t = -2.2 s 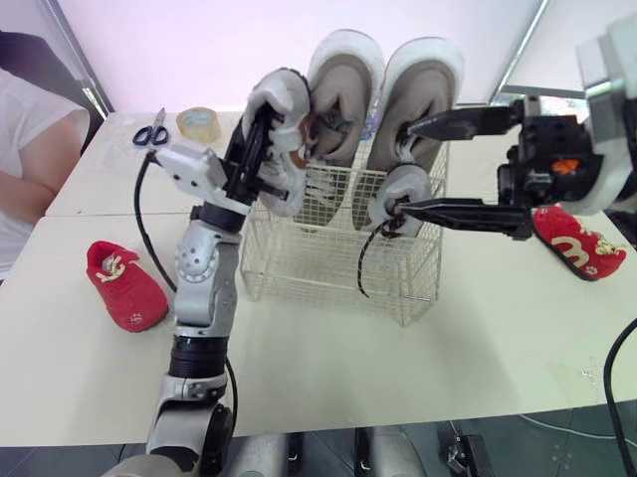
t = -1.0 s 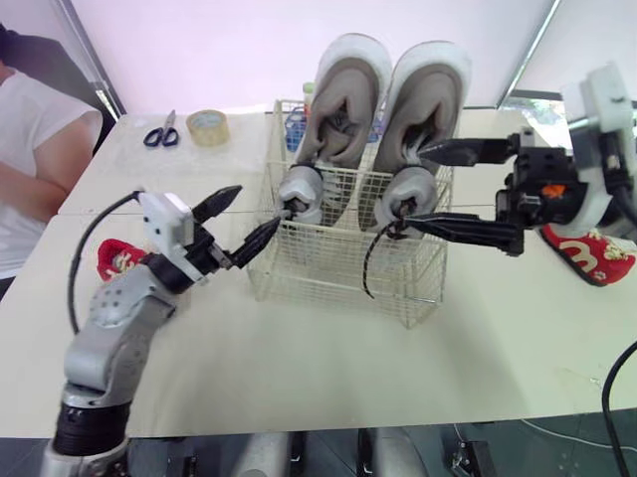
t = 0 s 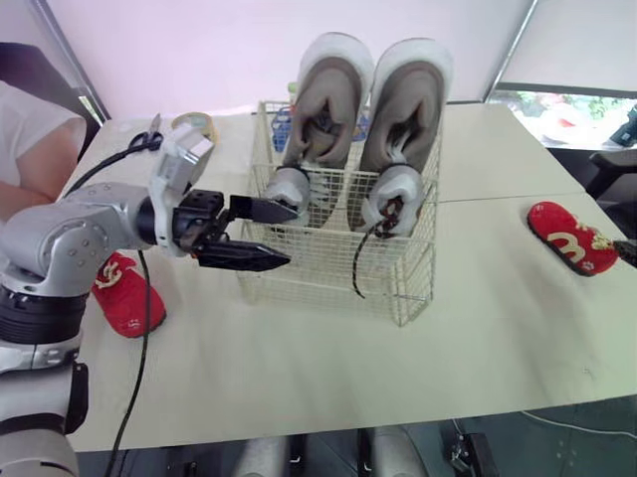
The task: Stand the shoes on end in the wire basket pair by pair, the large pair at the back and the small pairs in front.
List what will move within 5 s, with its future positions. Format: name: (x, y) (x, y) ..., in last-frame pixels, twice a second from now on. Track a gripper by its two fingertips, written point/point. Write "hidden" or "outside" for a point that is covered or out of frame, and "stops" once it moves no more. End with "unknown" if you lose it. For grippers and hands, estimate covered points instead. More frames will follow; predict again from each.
small red shoe with long yellow laces: (572, 238) (567, 236) (567, 236) (503, 173) (438, 110) (380, 72) (347, 135) (355, 124) (373, 94) (388, 81) (399, 103)
left gripper: (300, 214)/(292, 259) (293, 221)/(292, 266) (287, 215)/(291, 259) (284, 181)/(286, 214) (281, 147)/(281, 169) (279, 122)/(278, 134) (278, 135)/(283, 143) (287, 128)/(293, 133) (298, 116)/(306, 117) (314, 112)/(322, 112) (299, 148)/(310, 160)
right gripper: (635, 219)/(611, 244) (622, 229)/(586, 253) (593, 231)/(555, 253) (551, 170)/(524, 195) (509, 109)/(493, 136) (468, 70)/(461, 98) (431, 117)/(427, 143) (438, 131)/(434, 147) (457, 137)/(451, 141) (417, 70)/(400, 86) (436, 89)/(421, 108)

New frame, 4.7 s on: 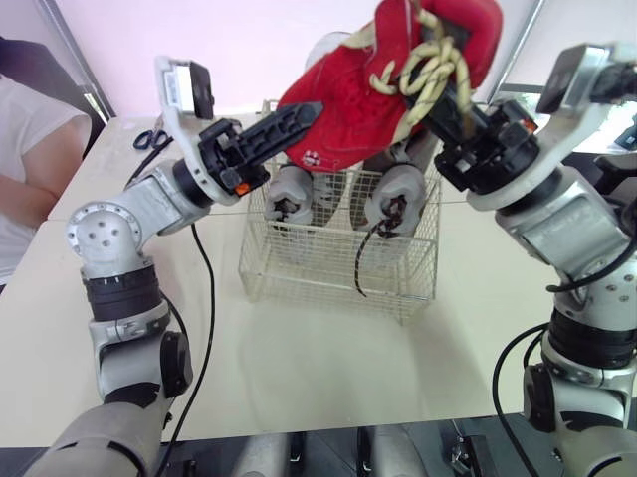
small red shoe with long yellow laces: (386, 80) (408, 119) (410, 233) (409, 252) (408, 271) (372, 264) (363, 261) (357, 259) stops
left gripper: (314, 107)/(322, 105) (290, 176)/(302, 196) (270, 156)/(282, 179) (268, 159)/(281, 182) (267, 162)/(280, 185) (271, 163)/(284, 186) (222, 170)/(240, 191) (169, 178)/(193, 196) (199, 180)/(219, 201) (230, 182)/(244, 206) (250, 186)/(262, 212)
right gripper: (422, 62)/(405, 82) (446, 107)/(432, 124) (438, 211)/(433, 238) (429, 231)/(425, 259) (421, 250)/(418, 280) (405, 244)/(401, 301) (407, 203)/(402, 269) (411, 160)/(404, 234) (381, 182)/(377, 248) (351, 204)/(349, 263) (329, 231)/(329, 260)

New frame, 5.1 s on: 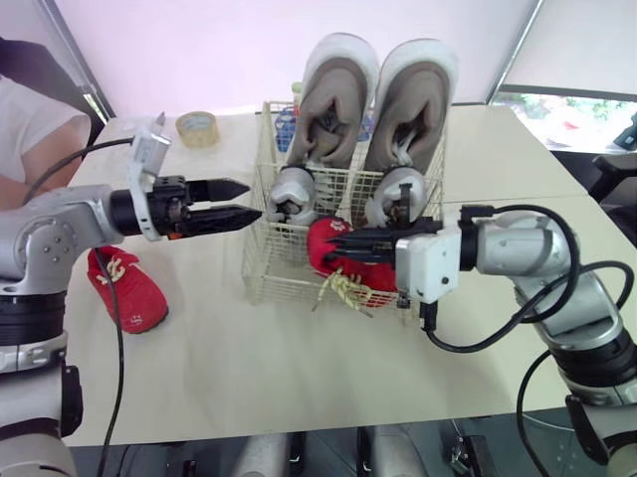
small white sneaker with dark laces: (397, 208) (406, 201) (417, 205) (425, 207) (418, 212) (416, 212) (417, 212) (415, 212) (412, 212) stops
small red shoe with long yellow laces: (353, 255) (364, 249) (383, 251) (402, 257) (406, 260) (394, 259) (390, 260) (388, 260) (385, 260) stops
small red shoe with short yellow laces: (127, 288) (134, 284) (135, 282) (136, 282) (136, 282) (135, 283) (133, 285) (127, 289) (123, 291) (123, 291) (130, 272)
left gripper: (251, 188)/(263, 214) (262, 185)/(274, 209) (272, 181)/(283, 206) (273, 181)/(284, 206) (275, 182)/(285, 207) (271, 181)/(282, 206) (235, 175)/(250, 197) (139, 208)/(148, 220) (90, 239)/(95, 245) (104, 258)/(109, 264) (120, 244)/(125, 251)
right gripper: (326, 240)/(326, 252) (367, 223)/(368, 237) (400, 228)/(402, 243) (424, 238)/(424, 253) (442, 247)/(431, 267) (481, 254)/(434, 297) (486, 206)/(464, 267) (441, 178)/(446, 245) (412, 177)/(433, 252) (409, 200)/(434, 287) (415, 207)/(437, 294)

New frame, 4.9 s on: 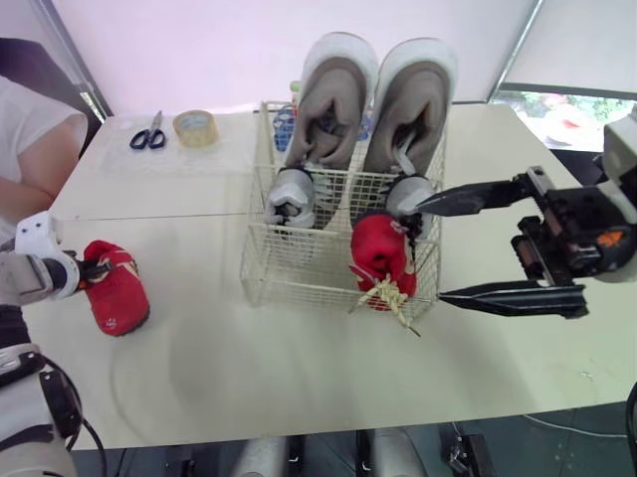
small white sneaker: (290, 209) (289, 209) (295, 207) hidden hidden (301, 211) (300, 213) (279, 214) (272, 211) (261, 217) (265, 217)
small white sneaker with dark laces: (409, 212) (407, 211) (412, 211) (417, 211) (414, 212) (413, 213) (411, 216) (389, 218) (386, 222) (378, 223) (385, 221)
small red shoe with long yellow laces: (382, 259) (381, 259) (386, 257) (387, 258) (365, 262) (367, 265) (371, 268) (353, 270) (346, 274) (340, 280) (348, 279)
small red shoe with short yellow laces: (115, 287) (224, 176) (274, 189) (289, 193) (292, 219) (295, 244) (299, 253) (278, 260) (258, 257) (238, 266) (244, 264)
left gripper: (108, 261)/(111, 268) (206, 127)/(211, 134) (254, 141)/(264, 153) (260, 152)/(275, 168) (261, 187)/(277, 203) (269, 218)/(284, 237) (278, 231)/(299, 253) (257, 235)/(286, 277) (228, 248)/(260, 283) (206, 287)/(218, 326) (212, 256)/(224, 297)
right gripper: (414, 208)/(437, 296) (420, 202)/(435, 282) (426, 210)/(437, 283) (442, 233)/(447, 301) (456, 236)/(457, 302) (456, 233)/(455, 300) (447, 229)/(441, 295) (417, 222)/(408, 290) (390, 226)/(386, 293) (379, 223)/(376, 293) (419, 228)/(414, 294)

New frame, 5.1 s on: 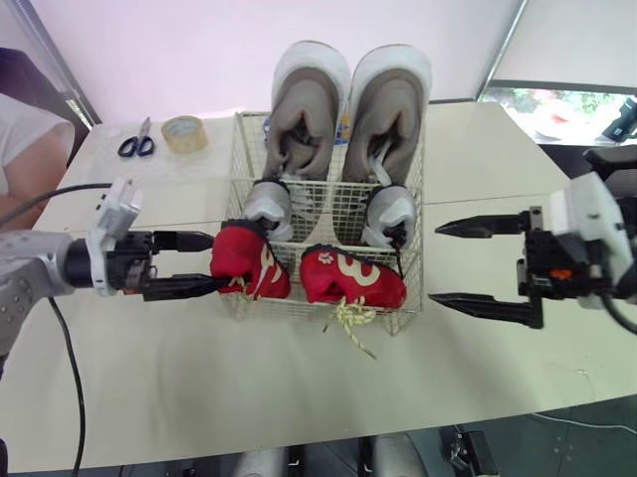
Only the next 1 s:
left gripper: (216, 241)/(230, 281) (221, 215)/(230, 257) (210, 216)/(209, 266)
right gripper: (434, 231)/(428, 295) (491, 213)/(486, 276) (490, 216)/(489, 279)

